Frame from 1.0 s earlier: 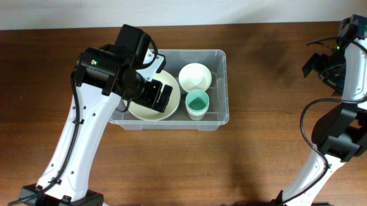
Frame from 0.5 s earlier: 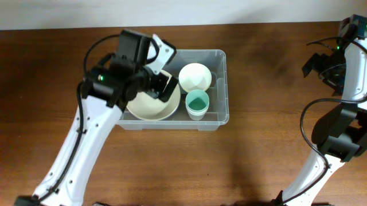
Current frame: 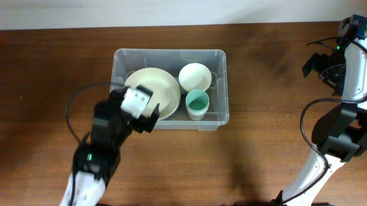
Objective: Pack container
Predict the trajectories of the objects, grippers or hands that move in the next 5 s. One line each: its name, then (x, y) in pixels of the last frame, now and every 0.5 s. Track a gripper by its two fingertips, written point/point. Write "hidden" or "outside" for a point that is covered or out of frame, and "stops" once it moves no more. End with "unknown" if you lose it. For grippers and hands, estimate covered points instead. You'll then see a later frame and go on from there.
robot's left gripper: (130, 88)/(158, 104) (106, 107)/(138, 120) (103, 119)/(136, 128) (105, 127)/(136, 134) (101, 128)/(132, 133) stops
robot's right gripper: (306, 77)/(331, 94) (306, 77)/(331, 94) (306, 77)/(331, 94) (306, 77)/(331, 94) (306, 77)/(331, 94) (306, 77)/(331, 94) (306, 77)/(331, 94) (306, 67)/(330, 84) (308, 43)/(336, 61) (280, 112)/(306, 123) (270, 119)/(299, 121)

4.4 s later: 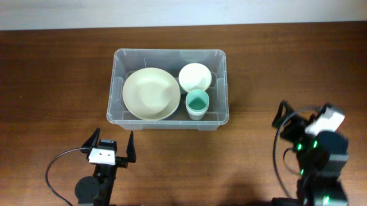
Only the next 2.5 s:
robot's right gripper: (282, 103)/(309, 116) (272, 120)/(301, 122) (263, 123)/(292, 123) (259, 126)/(289, 124) stops

